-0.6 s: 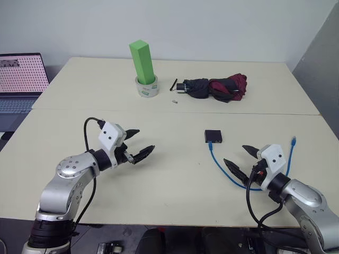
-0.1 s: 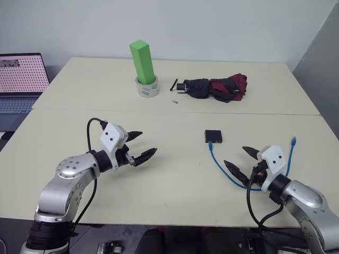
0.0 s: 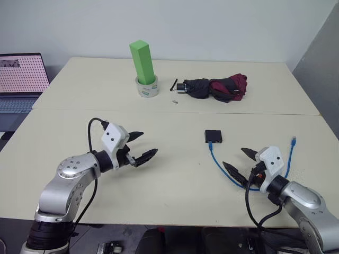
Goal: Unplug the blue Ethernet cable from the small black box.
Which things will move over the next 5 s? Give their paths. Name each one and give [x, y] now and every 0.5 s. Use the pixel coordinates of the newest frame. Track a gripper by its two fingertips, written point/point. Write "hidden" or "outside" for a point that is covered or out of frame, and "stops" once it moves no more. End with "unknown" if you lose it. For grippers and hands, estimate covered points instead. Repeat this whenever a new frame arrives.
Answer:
small black box: [213, 136] [213, 136] [213, 136] [205, 137] [180, 147] [176, 147] [175, 149] stops
blue Ethernet cable: [254, 170] [254, 170] [255, 170] [257, 169] [253, 161] [250, 159] [249, 160] [249, 160] stops
left gripper: [144, 133]/[158, 149] [158, 142]/[168, 163] [169, 149]/[175, 172] [165, 145]/[172, 165] [169, 143]/[173, 156] [178, 145]/[180, 154] [177, 147]/[179, 155] [177, 150]/[178, 157] stops
right gripper: [240, 149]/[222, 162] [227, 146]/[211, 153] [216, 143]/[204, 145] [210, 143]/[207, 145] [191, 148]/[191, 153] [188, 147]/[188, 152] [189, 144]/[188, 156] [190, 141]/[187, 159] [189, 145]/[186, 164] [189, 149]/[185, 163] [189, 155]/[187, 159]

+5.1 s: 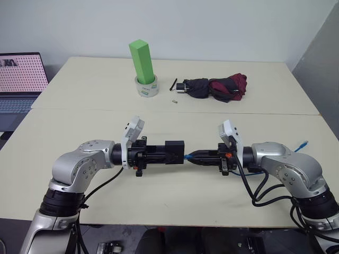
small black box: [175, 152] [175, 153] [176, 153] [176, 155] [176, 158] [172, 158] [170, 158] [154, 168] [153, 178] [155, 169] [148, 146]
blue Ethernet cable: [248, 162] [249, 163] [249, 164] [249, 164] [250, 167] [251, 171] [244, 175] [244, 175] [245, 174] [258, 166] [279, 154]
left gripper: [177, 150]/[177, 157] [177, 151]/[178, 158] [178, 152]/[178, 158] [178, 153]/[179, 160] [178, 157]/[178, 163] [175, 156]/[175, 163] [172, 156]/[174, 163] [155, 166]/[158, 173] [155, 176]/[157, 184] [156, 167]/[158, 174] [148, 144]/[151, 150]
right gripper: [189, 155]/[187, 159] [189, 155]/[187, 160] [189, 156]/[187, 161] [190, 157]/[187, 163] [193, 161]/[190, 167] [197, 162]/[195, 170] [195, 163]/[194, 179] [200, 174]/[198, 195] [195, 184]/[195, 198] [213, 166]/[212, 169] [228, 136]/[225, 142]

